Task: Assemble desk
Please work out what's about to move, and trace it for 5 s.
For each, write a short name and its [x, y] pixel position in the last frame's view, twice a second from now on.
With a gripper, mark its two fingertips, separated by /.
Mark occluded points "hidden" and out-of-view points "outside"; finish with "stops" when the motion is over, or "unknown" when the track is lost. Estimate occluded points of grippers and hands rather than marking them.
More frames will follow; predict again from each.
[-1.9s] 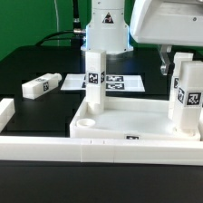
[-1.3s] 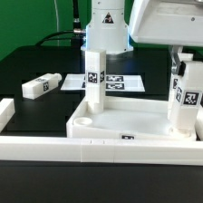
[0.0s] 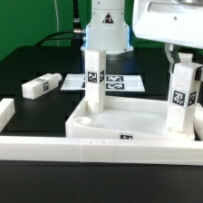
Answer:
white desk leg: [184, 98] [186, 98] [188, 98] [191, 98] [193, 99] [193, 99] [193, 99] [193, 99] [189, 98] [190, 99] [193, 99]
white desk top: [130, 122] [132, 123] [135, 124] [136, 126] [138, 128] [138, 128] [138, 128] [138, 128] [134, 126] [135, 127] [139, 128]
white desk leg: [95, 77] [95, 77] [95, 79] [94, 80] [93, 82] [93, 82] [93, 82] [93, 82] [90, 80] [91, 81] [93, 82]
gripper: [181, 73]/[198, 77] [187, 74]/[198, 79] [195, 75]/[197, 79] [195, 73]/[200, 84] [186, 75]/outside [180, 76]/outside [174, 77]/outside [171, 79]/outside [182, 79]/[201, 81] [183, 79]/[201, 82] [188, 79]/outside

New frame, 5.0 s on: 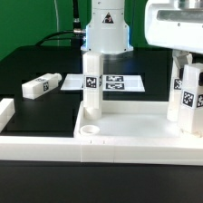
gripper: [188, 79]/outside [195, 79]/[201, 83] [199, 79]/[201, 83] [195, 77]/outside [188, 78]/outside [184, 77]/outside [182, 77]/outside [183, 78]/outside [191, 79]/outside [192, 79]/outside [192, 80]/outside

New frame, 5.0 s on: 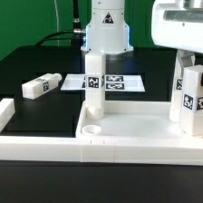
gripper: [192, 80]/outside [195, 79]/outside [188, 76]/outside [186, 77]/outside [182, 78]/outside [180, 79]/outside [182, 80]/outside [189, 80]/outside [190, 80]/outside [190, 80]/outside [193, 80]/outside

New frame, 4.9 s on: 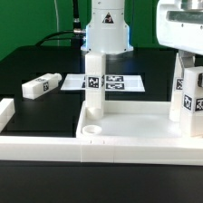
gripper: [192, 80]/outside [196, 80]/outside [187, 78]/outside [180, 80]/outside [180, 79]/outside [178, 82]/outside [189, 83]/outside [189, 83]/outside [188, 83]/outside [191, 82]/[201, 86] [189, 80]/outside

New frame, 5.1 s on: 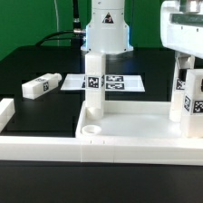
gripper: [187, 80]/outside [179, 81]/outside [178, 82]/outside [181, 83]/outside [183, 84]/outside [187, 84]/outside [186, 84]/outside [190, 83]/outside [190, 83]/outside [182, 82]/outside [180, 82]/outside

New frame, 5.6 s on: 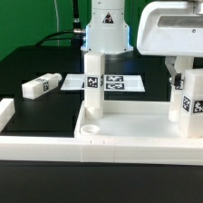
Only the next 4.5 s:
white desk leg: [194, 104] [194, 104] [194, 104] [192, 104] [179, 102] [173, 101] [183, 97] stops
white desk top: [140, 127] [140, 127] [140, 127] [137, 124] [131, 118] [129, 116] [131, 121] stops
white desk leg: [94, 82] [94, 82] [94, 82] [96, 78] [99, 72] [101, 69] [88, 77] stops
white desk leg: [181, 83] [181, 83] [181, 83] [182, 83] [182, 83] [178, 81] [172, 79] stops
gripper: [182, 85]/outside [181, 86]/outside [182, 87]/outside [186, 86]/outside [176, 84]/[196, 87] [162, 83]/[181, 87] [145, 59]/[185, 64] [106, 49]/[142, 53] [92, 47]/[127, 51] [52, 53]/[81, 57]

